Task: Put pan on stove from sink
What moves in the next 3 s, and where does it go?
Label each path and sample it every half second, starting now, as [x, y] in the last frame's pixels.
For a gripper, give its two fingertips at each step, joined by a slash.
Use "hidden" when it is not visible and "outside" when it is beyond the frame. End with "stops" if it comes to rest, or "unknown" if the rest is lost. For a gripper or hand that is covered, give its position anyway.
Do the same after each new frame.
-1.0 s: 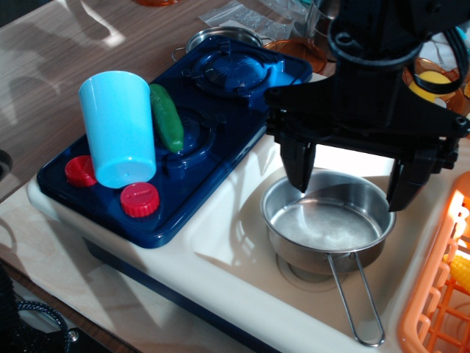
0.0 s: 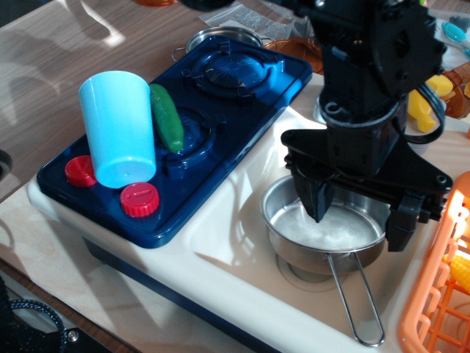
steel pan with wire handle: [329, 229] [327, 228] [313, 230] [328, 211] [310, 152] [261, 77] [248, 59]
black robot gripper: [317, 222]/[393, 251] [307, 249]/[373, 277] [334, 259]/[362, 271] [375, 229]/[395, 238] [358, 185]/[375, 195] [295, 107]/[310, 115] [270, 82]/[285, 90]

